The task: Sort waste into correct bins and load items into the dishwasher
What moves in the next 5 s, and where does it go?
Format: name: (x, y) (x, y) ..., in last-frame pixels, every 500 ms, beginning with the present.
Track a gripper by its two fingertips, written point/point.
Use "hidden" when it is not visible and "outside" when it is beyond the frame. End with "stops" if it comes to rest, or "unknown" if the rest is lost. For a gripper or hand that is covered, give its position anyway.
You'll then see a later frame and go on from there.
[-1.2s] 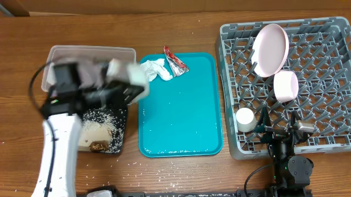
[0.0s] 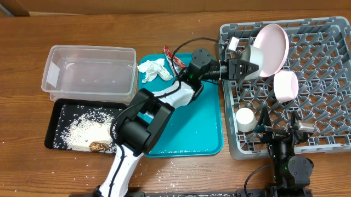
white bowl: (253, 62) (257, 65) (258, 65) (250, 64) (242, 66) stops
red and silver wrapper: (176, 62) (176, 62) (176, 62) (176, 62) (176, 62) (176, 62) (176, 62) hidden (121, 78) (113, 79) (111, 79)
robot's left gripper: (258, 68)/(259, 68) (258, 60)/(258, 60) (261, 60)/(261, 60) (250, 57)/(253, 54) (221, 60)/(230, 46) (171, 56)/(195, 54) (165, 64)/(181, 65) (171, 64)/(171, 64) (108, 61)/(118, 58) (144, 60)/(166, 62) (150, 72)/(165, 74)

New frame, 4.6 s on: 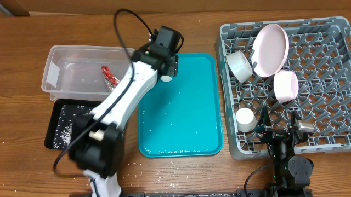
crumpled white napkin: (155, 70) hidden hidden hidden (109, 73) hidden hidden hidden (109, 73) stops
robot's left gripper: (147, 63)/(168, 64) (157, 71)/(163, 72) (164, 64)/(164, 64) (101, 65)/(117, 61) (90, 80)/(124, 73) (101, 89)/(136, 84) (90, 68)/(127, 70) (93, 100)/(126, 104) (97, 113)/(127, 115) (100, 115)/(129, 117) (100, 115)/(129, 117)

